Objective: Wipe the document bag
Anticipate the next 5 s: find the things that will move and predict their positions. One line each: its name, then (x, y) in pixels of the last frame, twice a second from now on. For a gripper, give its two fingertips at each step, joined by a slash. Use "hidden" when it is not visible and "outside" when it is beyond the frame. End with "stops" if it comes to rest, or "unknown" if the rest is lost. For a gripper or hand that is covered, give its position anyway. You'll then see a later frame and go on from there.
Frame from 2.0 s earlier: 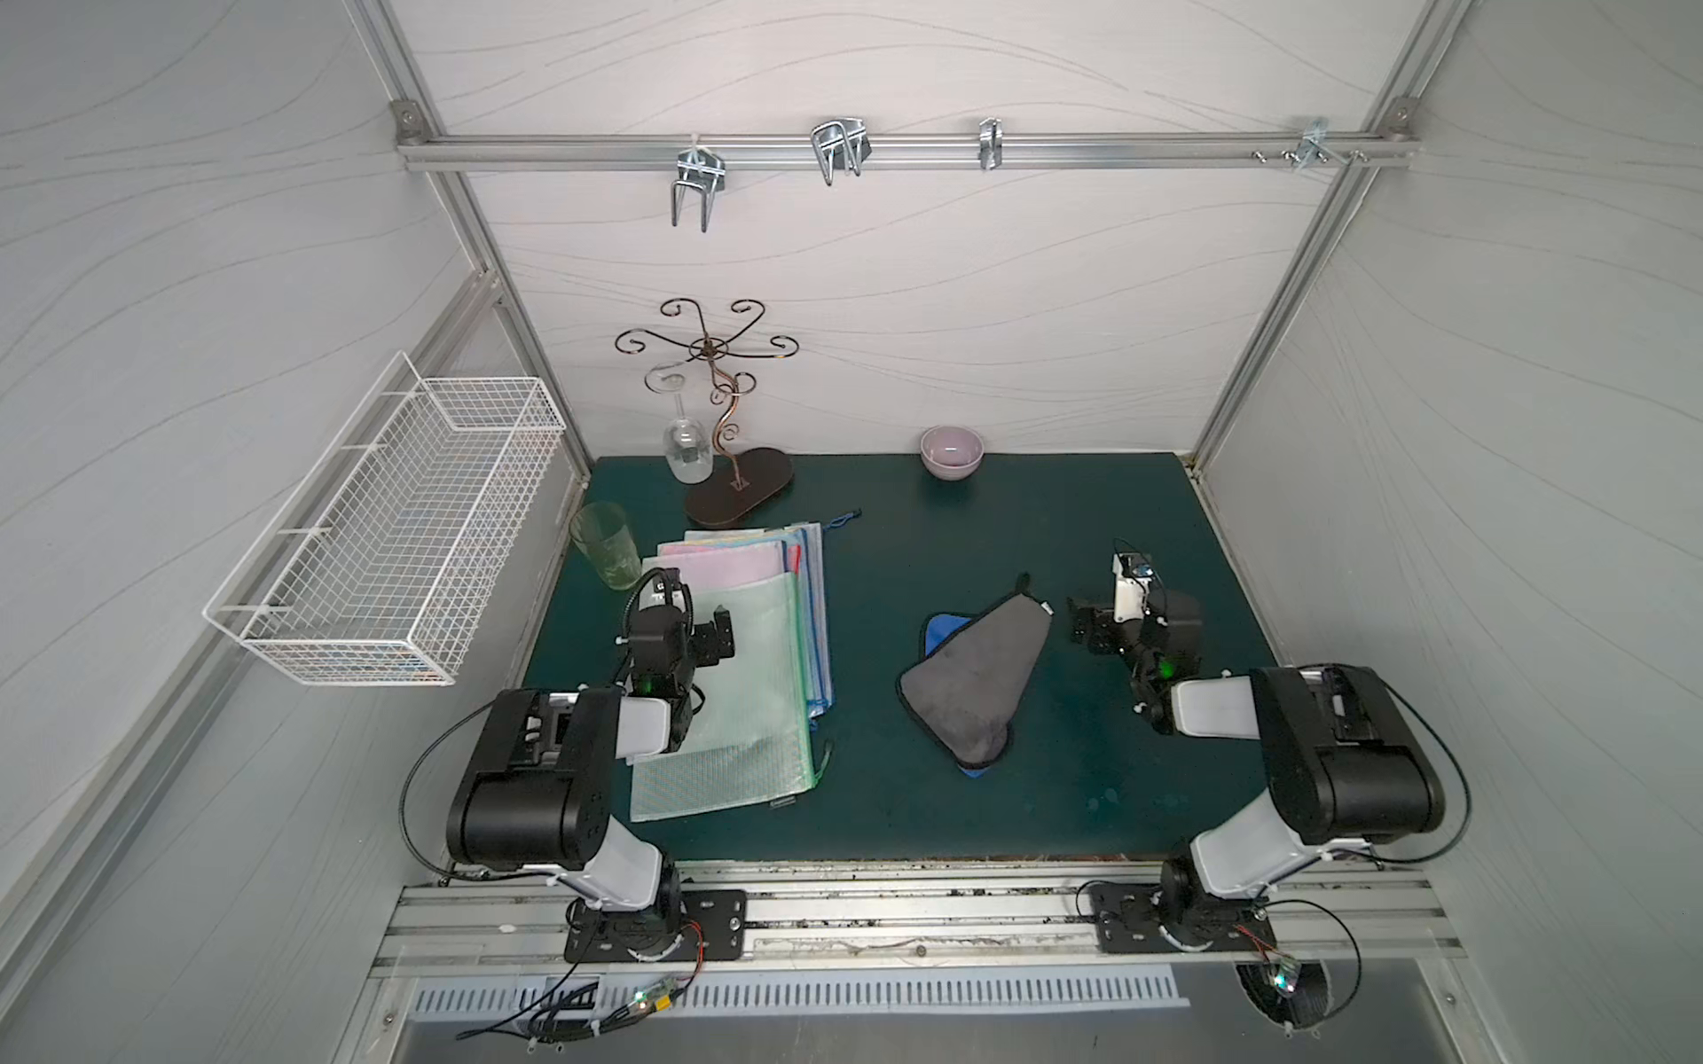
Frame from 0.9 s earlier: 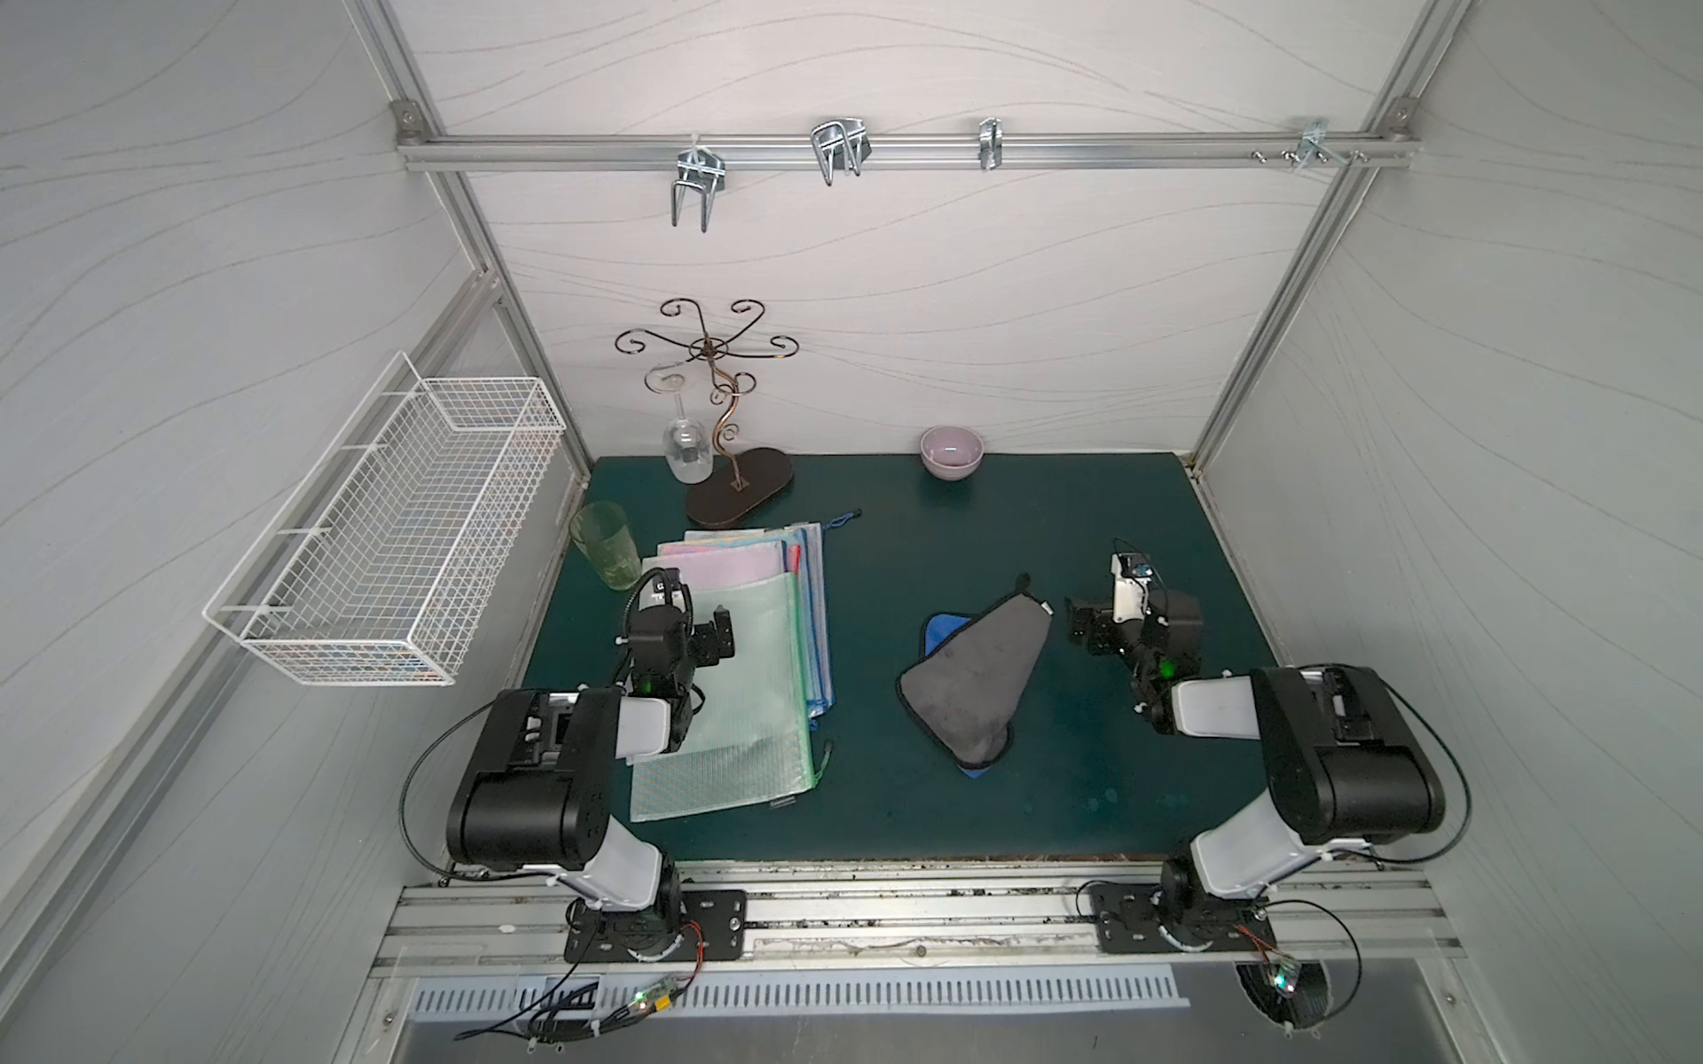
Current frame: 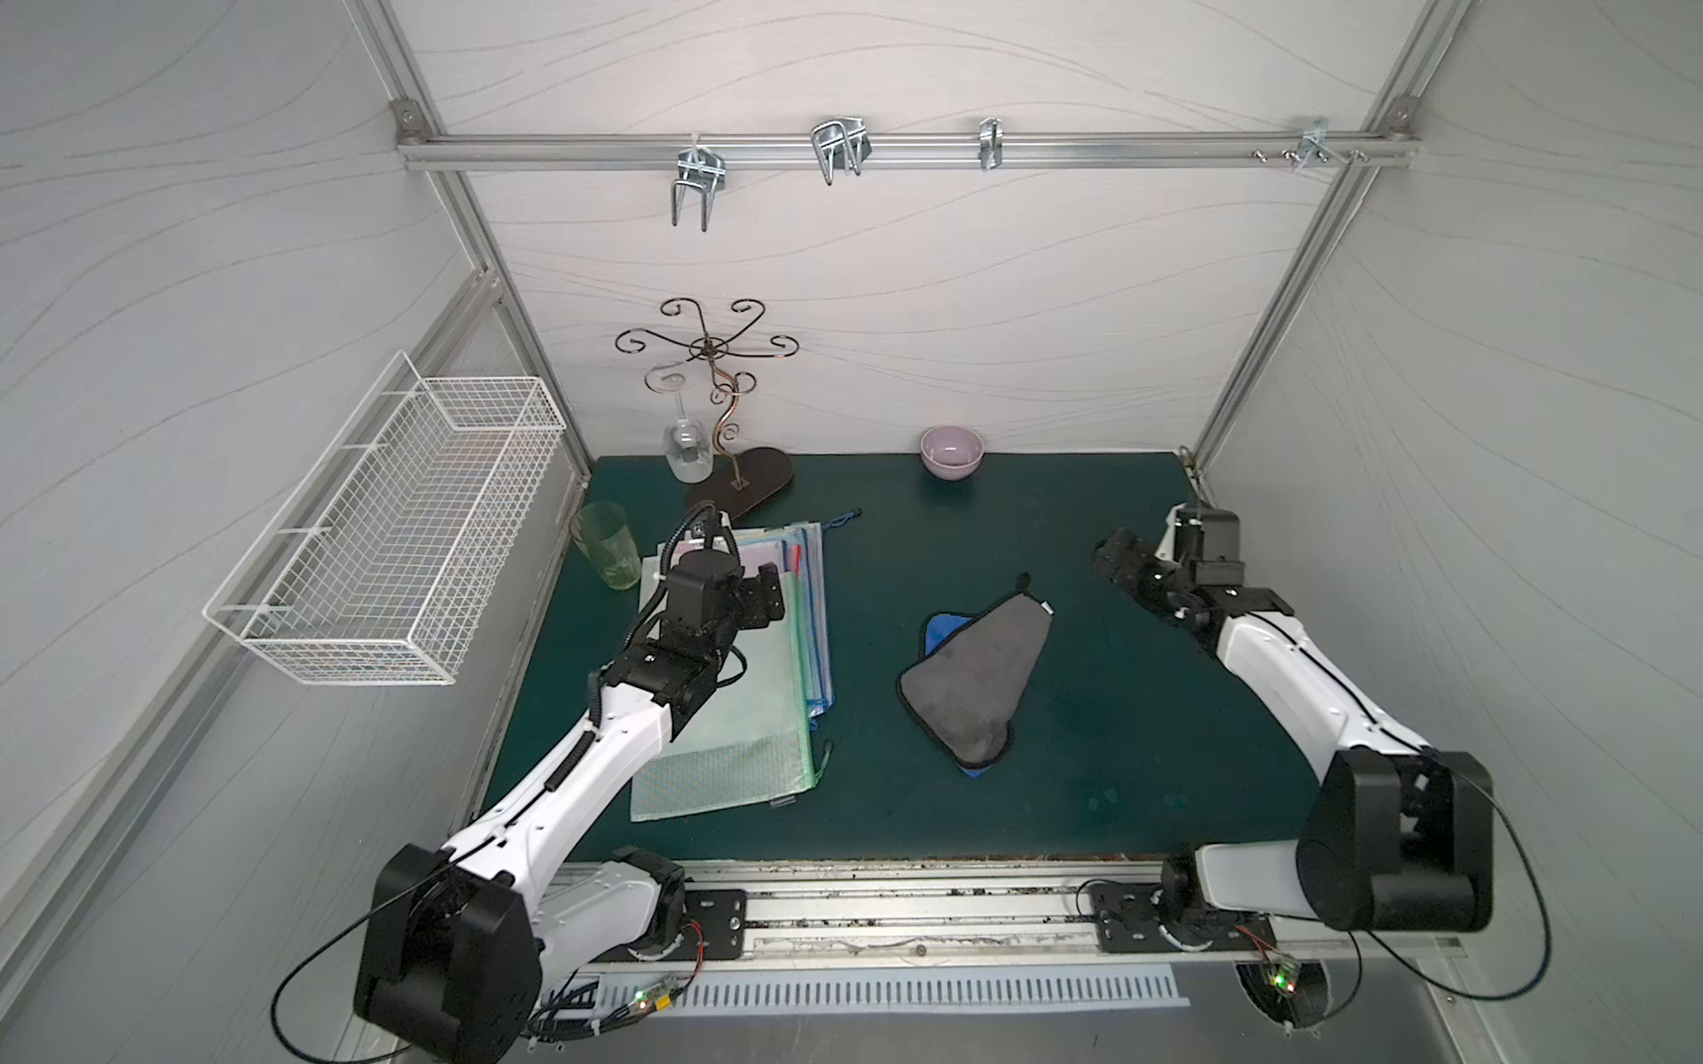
green mesh document bag: (721, 694) (721, 694) (721, 694) (721, 693) (747, 671) (813, 630) (882, 617) (947, 638) (964, 671) stops
gray and blue cloth: (974, 678) (974, 678) (974, 678) (974, 678) (973, 679) (983, 677) (1024, 656) (1077, 600) (985, 626) (966, 637) (989, 633)
robot's left gripper: (711, 574)/(771, 568) (754, 696)/(794, 688) (758, 745)/(815, 740) (776, 763)/(805, 762) (783, 753)/(783, 753) (828, 675)/(828, 675) (871, 688)/(871, 688) (941, 720)/(941, 720) (929, 747)/(933, 753) (888, 702)/(889, 702) (882, 718)/(882, 718)
robot's right gripper: (1089, 550)/(1139, 585) (999, 600)/(1060, 609) (986, 620)/(1047, 625) (984, 627)/(1044, 633) (978, 640)/(1039, 643) (949, 712)/(1008, 697) (1044, 687)/(1048, 687) (1108, 592)/(1112, 593) (996, 646)/(1000, 647) (993, 659)/(996, 660) (920, 675)/(923, 676)

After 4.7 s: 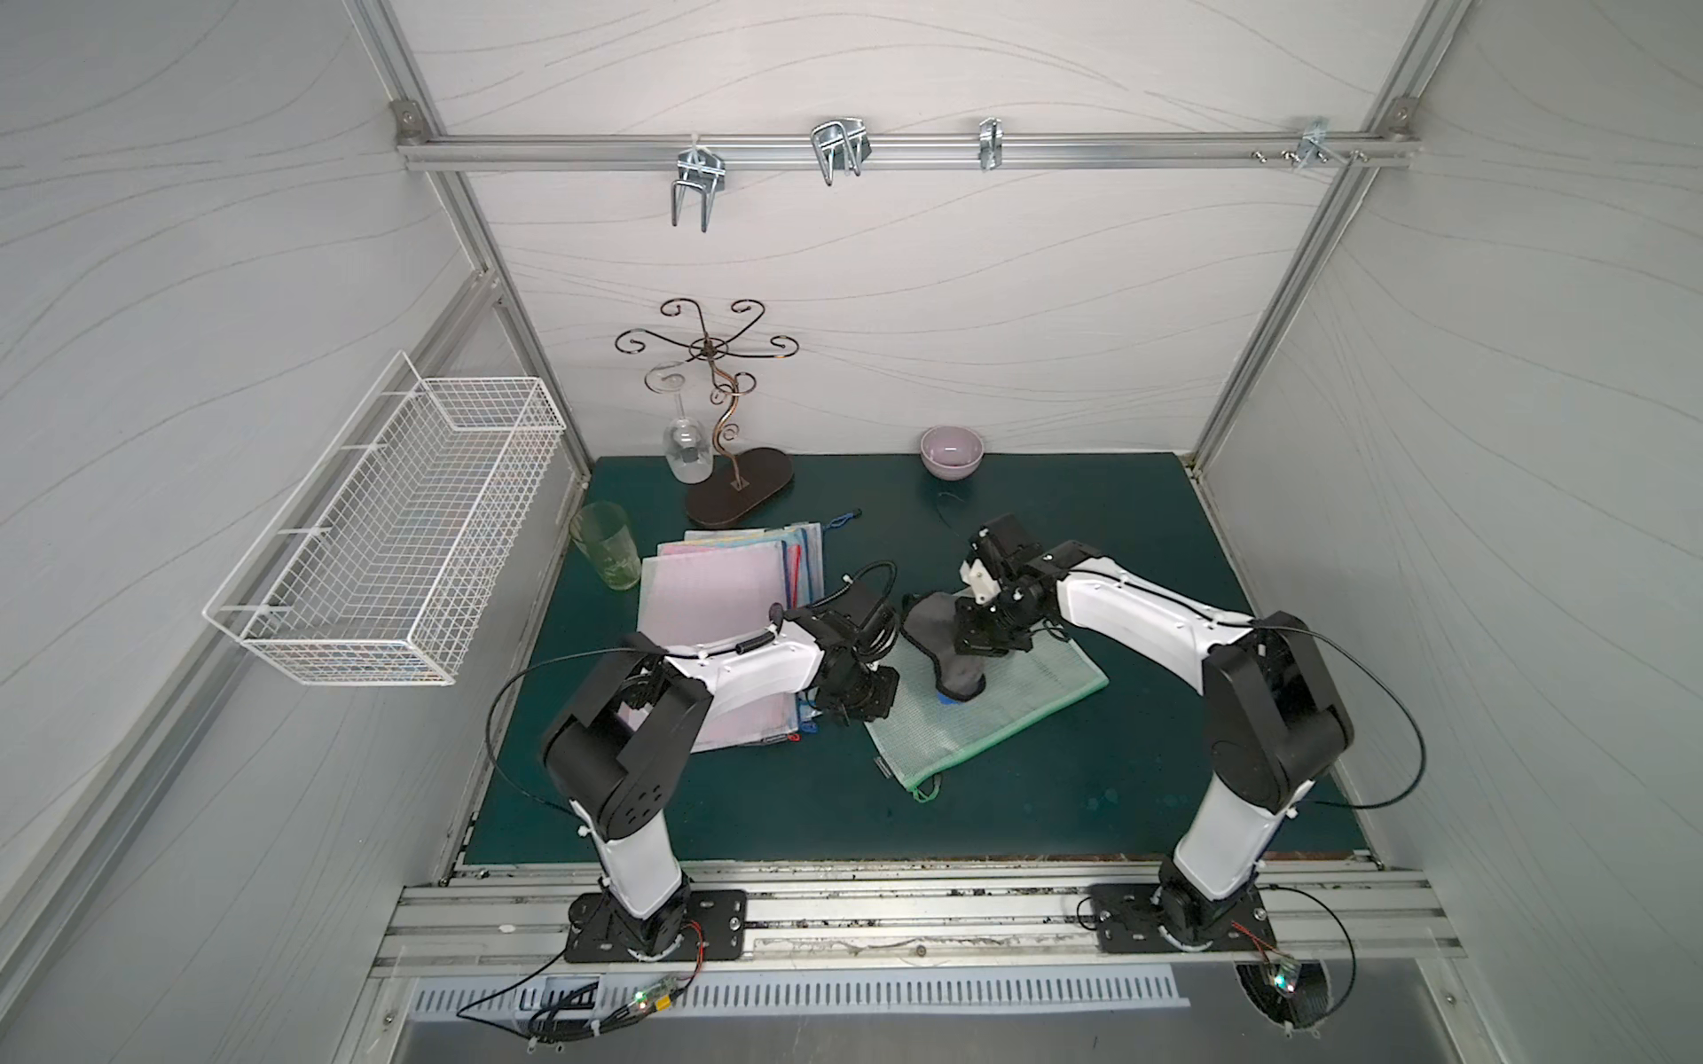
green mesh document bag: (977, 676) (977, 676) (977, 676) (977, 676) (977, 676) (977, 676) (977, 676) (979, 676) (971, 672) (963, 668) (855, 560)
gray and blue cloth: (958, 641) (1009, 628) (979, 672) (1010, 667) (1038, 637) (1019, 633) (1018, 634) (1014, 636) (1015, 638) (1017, 641) (1073, 627)
robot's left gripper: (883, 714)/(883, 714) (882, 717)/(882, 717) (883, 717)/(883, 717) (883, 718)/(883, 718) (883, 718)/(883, 718) (861, 717)/(882, 714) (853, 721)/(881, 709) (871, 704)/(894, 691) (892, 687)/(892, 687) (869, 670)/(869, 670) (778, 539)/(778, 539)
robot's right gripper: (956, 649)/(959, 650) (950, 660)/(953, 661) (942, 684)/(945, 684) (1057, 659)/(1060, 661) (949, 675)/(953, 676) (1031, 655)/(1035, 656) (1029, 655)/(1032, 657) (1018, 659)/(1021, 660) (1014, 660)/(1017, 662) (1028, 653)/(1032, 654) (1078, 639)/(1081, 641)

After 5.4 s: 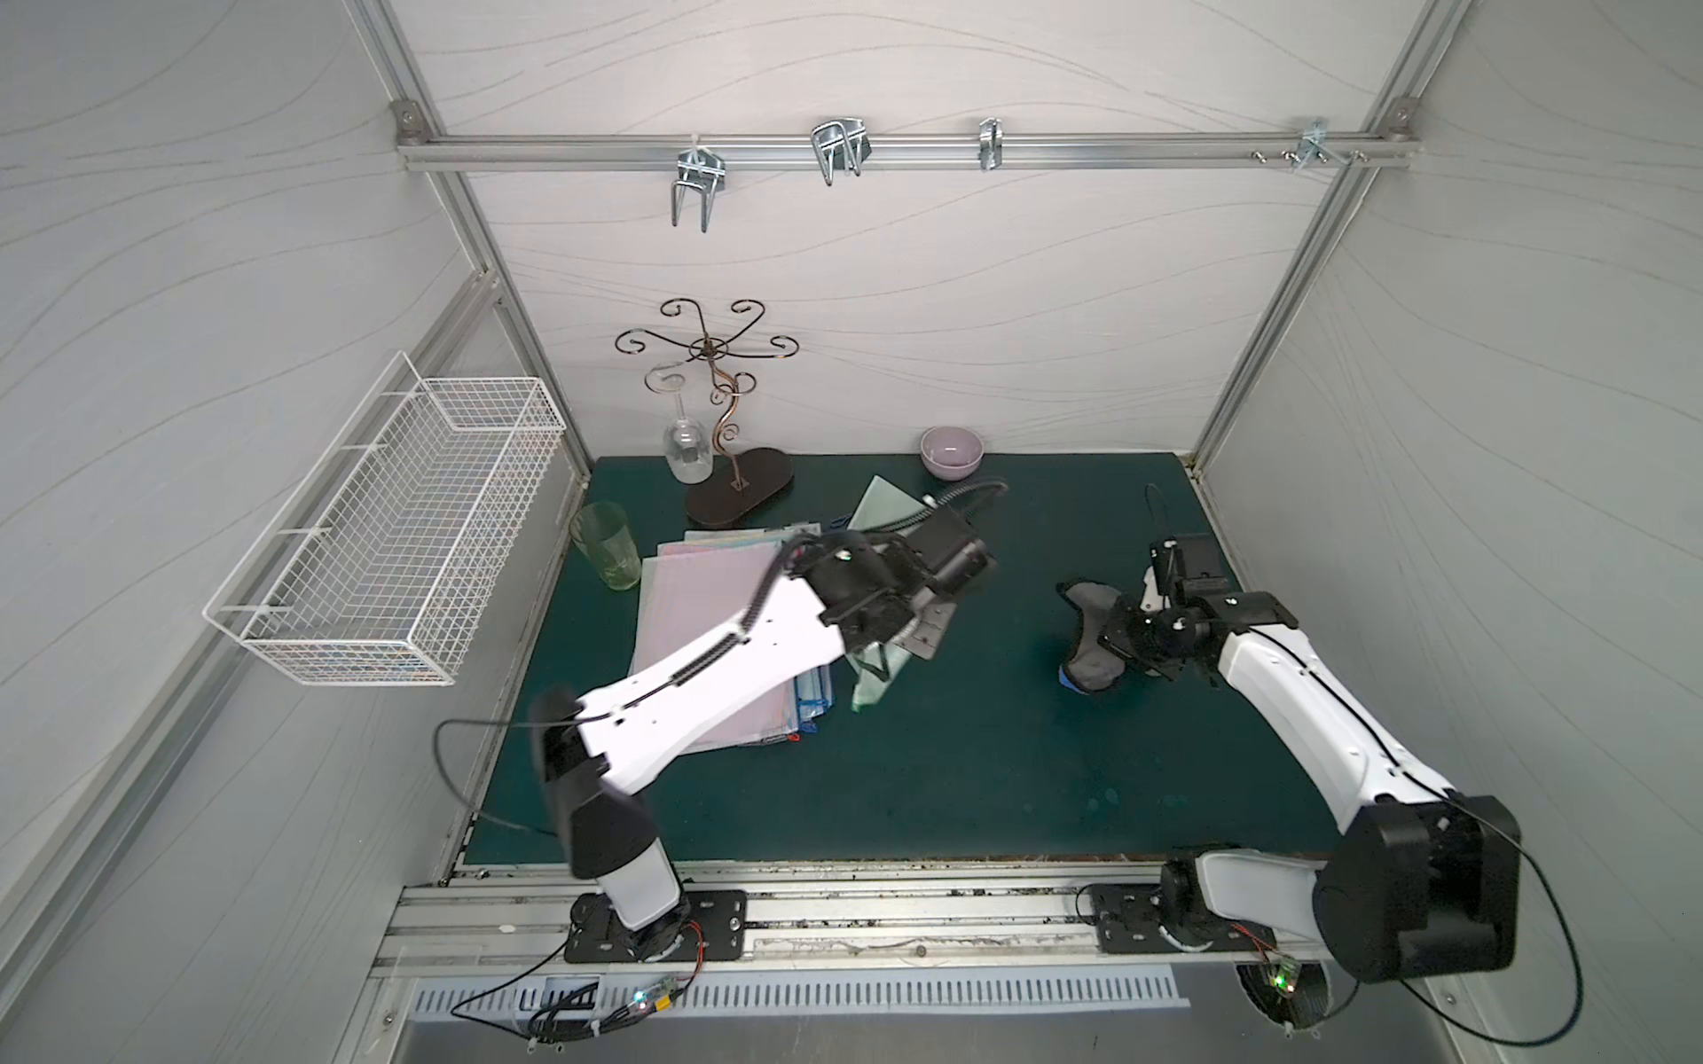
green mesh document bag: (891, 585) (963, 673) (973, 681) stops
gray and blue cloth: (1096, 636) (1128, 630) (1069, 639) (1008, 655) (987, 681) (977, 638) (989, 639) (1022, 677) (1115, 722) (1170, 737) (1168, 737)
robot's left gripper: (909, 611)/(909, 611) (1016, 731)/(1016, 731) (995, 728)/(1020, 740) (918, 695)/(918, 695) (911, 689)/(911, 689) (909, 690)/(909, 690) (908, 690)/(908, 690) (908, 690)/(908, 690) (904, 686)/(904, 686) (889, 684)/(889, 684) (896, 664)/(896, 664)
robot's right gripper: (1105, 642)/(1109, 644) (1135, 634)/(1139, 637) (1124, 637)/(1128, 639) (990, 667)/(993, 668) (1048, 707)/(1051, 709) (921, 613)/(923, 614) (975, 618)/(978, 619) (966, 742)/(969, 743) (1117, 742)/(1121, 745) (1128, 712)/(1193, 763) (1112, 719)/(1180, 764)

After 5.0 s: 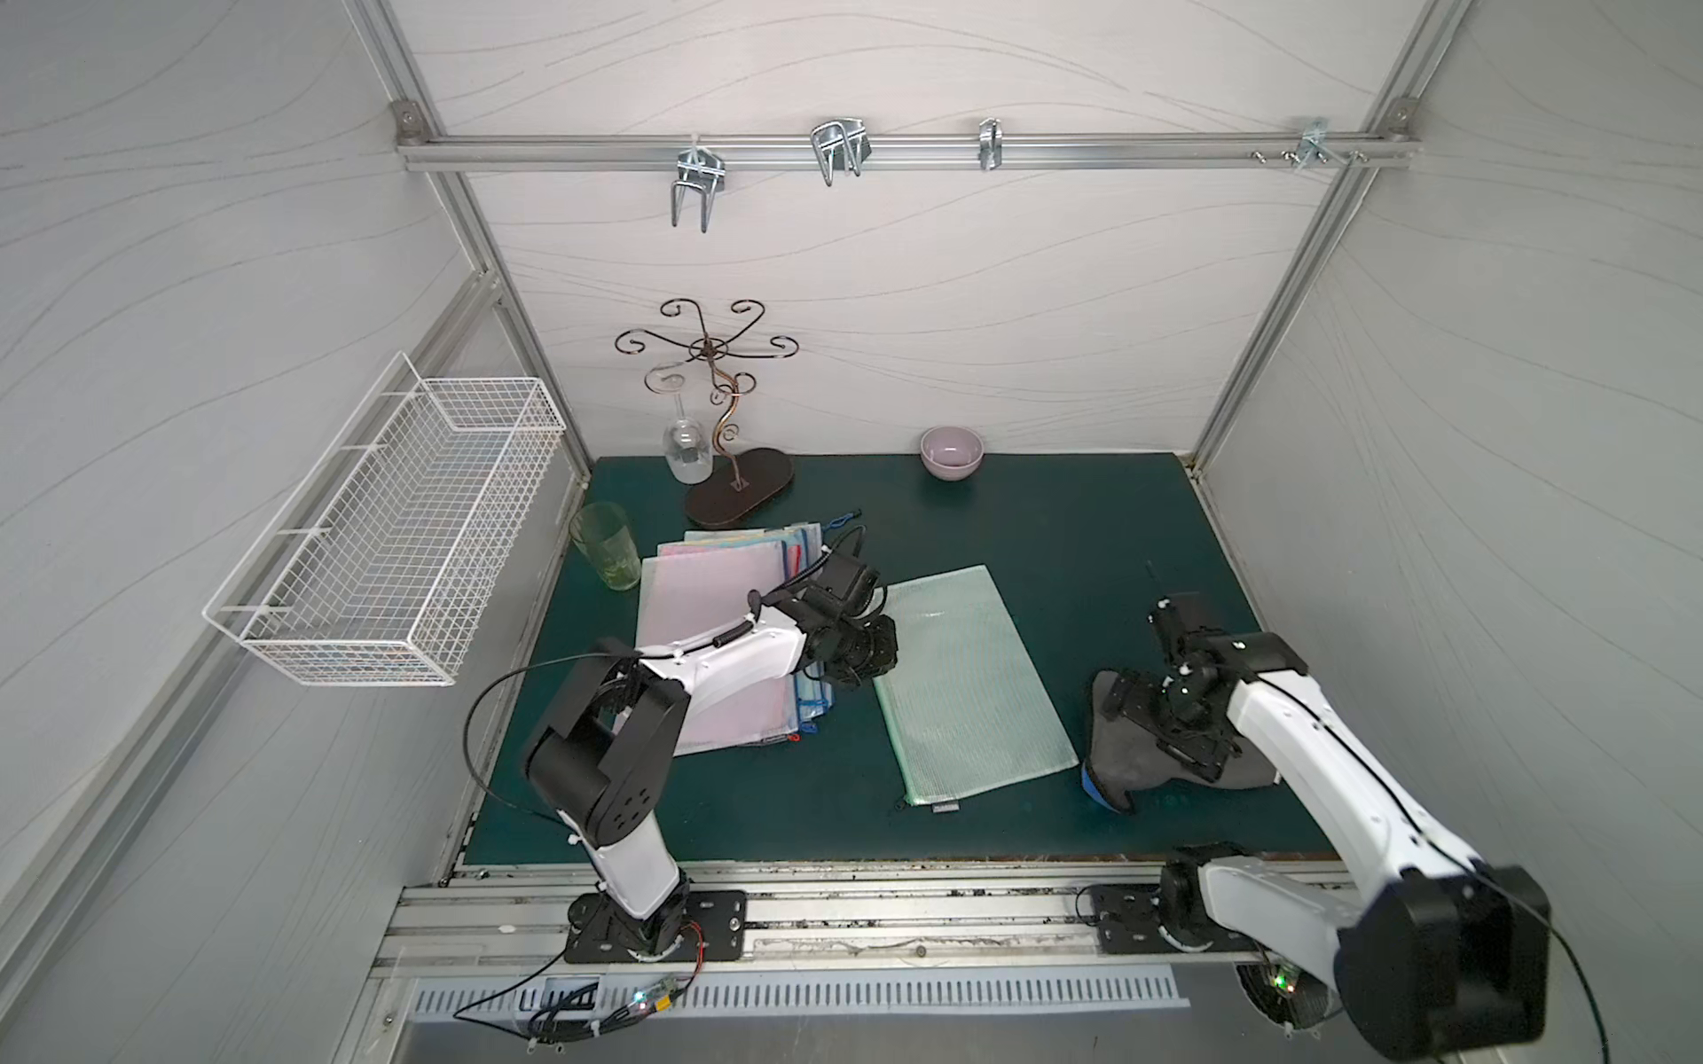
gray and blue cloth: (1168, 737) (1155, 729) (1158, 724) (1163, 727) (1164, 731) (1170, 739) (1181, 747) (1203, 753) stops
robot's left gripper: (896, 664)/(896, 664) (1029, 691)/(1029, 691) (1081, 727)/(1081, 727) (1077, 748)/(1077, 748) (1069, 750)/(1071, 749) (1011, 697)/(1018, 695) (949, 713)/(955, 710) (928, 710)/(935, 708) stops
robot's right gripper: (1112, 719)/(1180, 764) (1088, 703)/(1147, 750) (1098, 694)/(1152, 748) (1119, 700)/(1169, 760) (1141, 669)/(1174, 709) (1055, 648)/(1072, 663) (1104, 716)/(1130, 734) (1045, 657)/(1079, 673) (1018, 677)/(1049, 695) (992, 681)/(1012, 695) (1026, 676)/(1059, 687)

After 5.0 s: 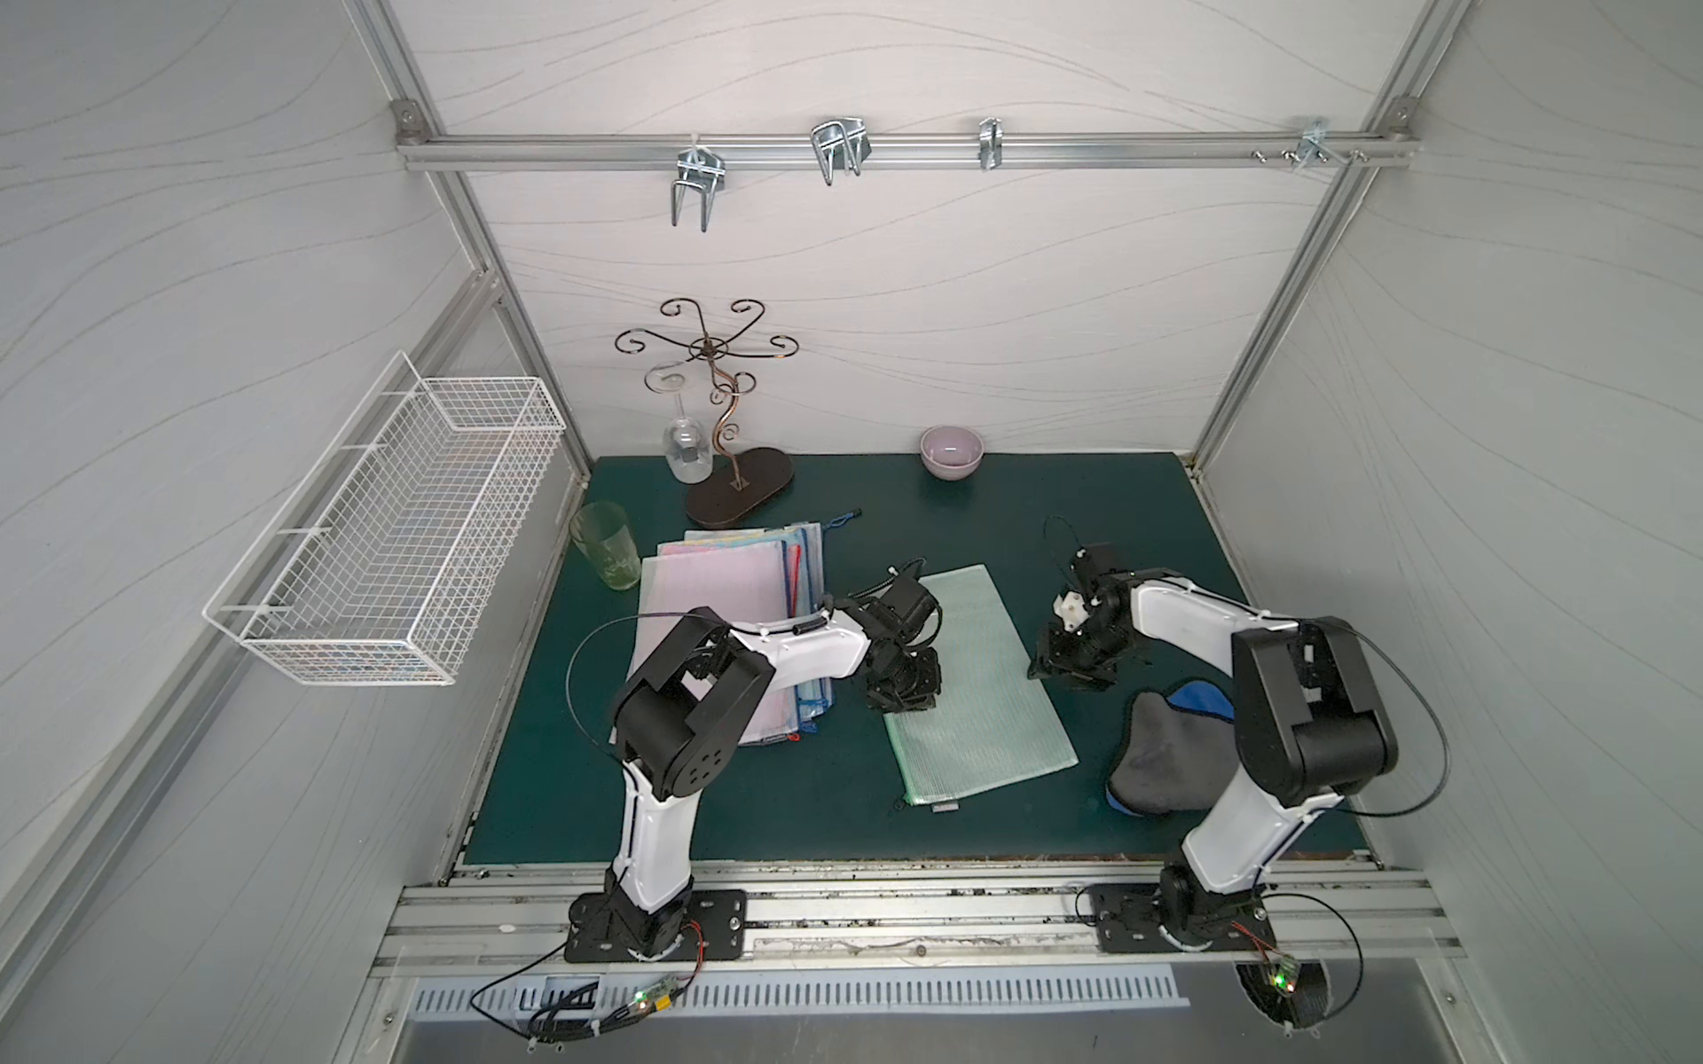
green mesh document bag: (968, 689) (963, 689) (985, 649) (1069, 557) (1107, 545) (1113, 564) stops
robot's left gripper: (928, 707)/(935, 705) (928, 707)/(935, 705) (927, 690)/(935, 688) (907, 661)/(916, 660) (883, 658)/(892, 656) (880, 660)/(889, 658) (802, 684)/(830, 672) (761, 698)/(802, 685) (778, 687)/(814, 683) (783, 698)/(793, 697) (785, 681)/(785, 681)
robot's right gripper: (1026, 677)/(1059, 687) (987, 677)/(1013, 688) (1033, 643)/(1034, 643) (1126, 552)/(1128, 552) (1162, 551)/(1163, 550) (1151, 562)/(1195, 556) (1094, 512)/(1159, 517) (964, 610)/(1023, 608) stops

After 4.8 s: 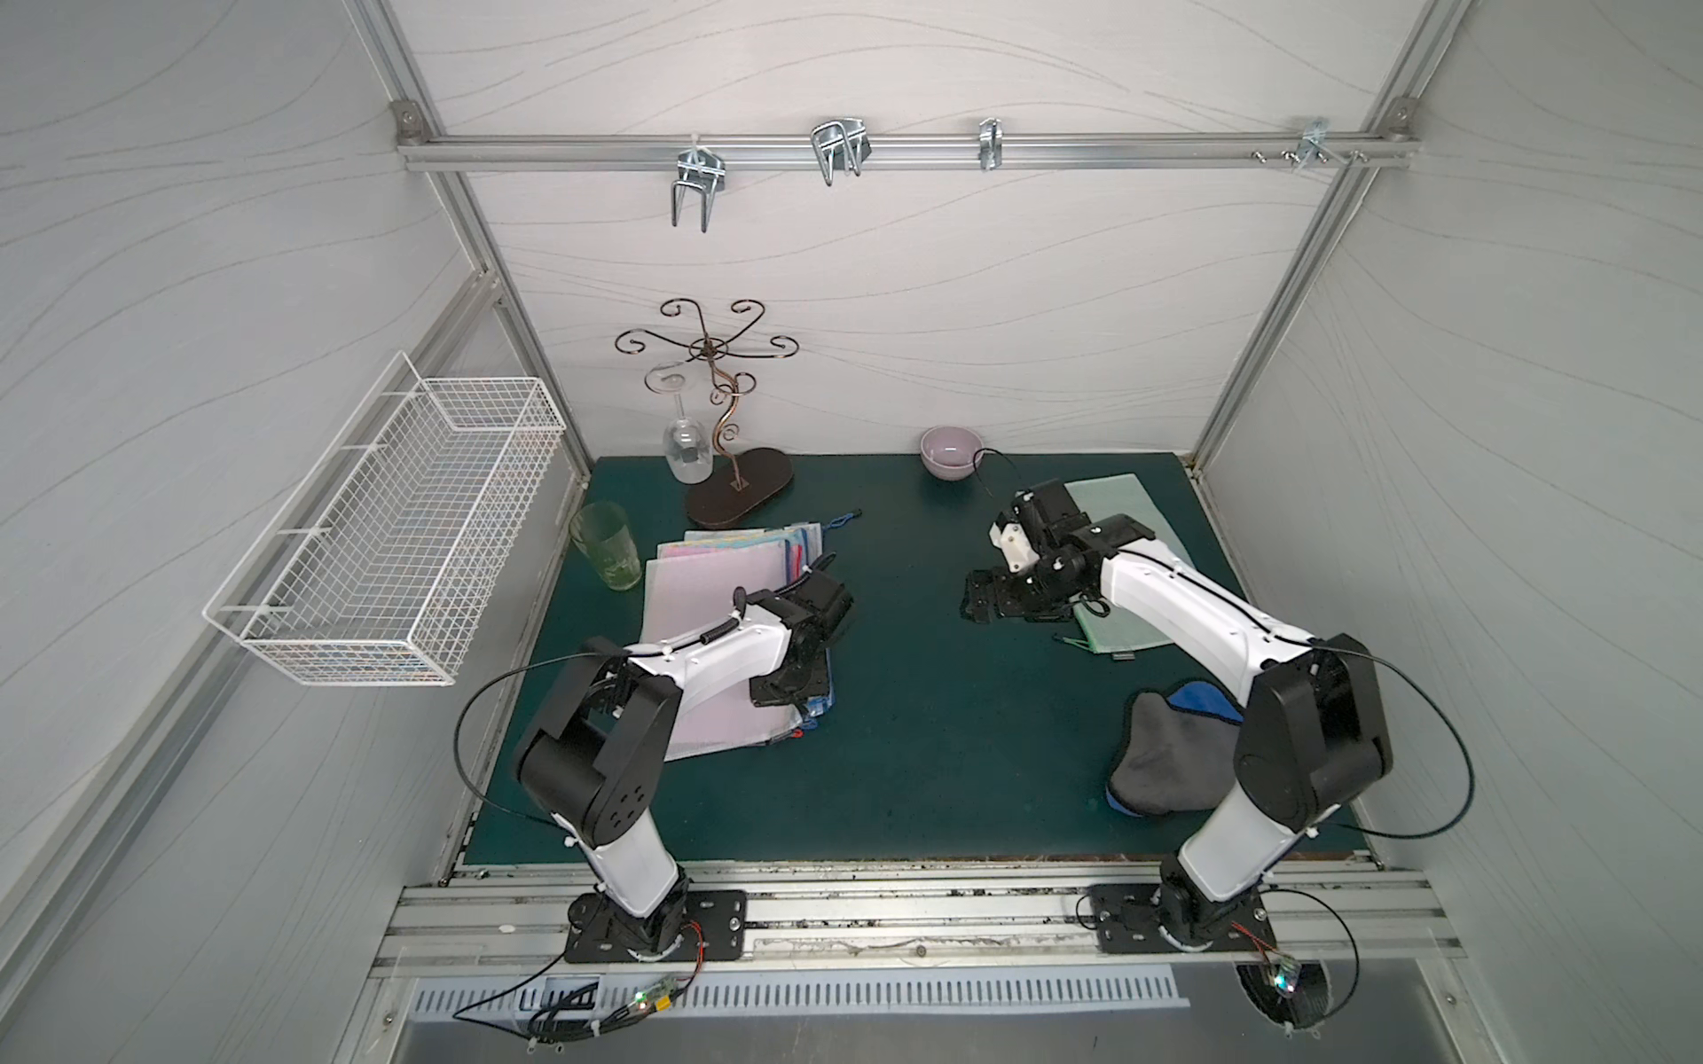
gray and blue cloth: (1203, 753) (1203, 753) (1203, 753) (1203, 753) (1203, 753) (1201, 756) (1113, 720) (968, 657) (971, 669) (973, 681) (958, 604)
white mesh document bag: (716, 652) (737, 636) (896, 673) (934, 681) stops
robot's left gripper: (789, 693)/(789, 693) (807, 667)/(807, 667) (973, 718)/(973, 718) (1005, 729)/(1019, 726) (983, 708)/(1007, 703) (897, 720)/(921, 712) (875, 736)/(897, 731) (871, 740)/(876, 739) stops
robot's right gripper: (961, 613)/(1019, 612) (961, 616)/(1020, 615) (1057, 644)/(1124, 665) (1104, 708)/(1171, 747) (1134, 723)/(1198, 773) (1141, 752)/(1164, 776) (1122, 722)/(1125, 724) (923, 667)/(925, 668) (904, 588)/(906, 589) (954, 754)/(957, 754) (954, 618)/(956, 619)

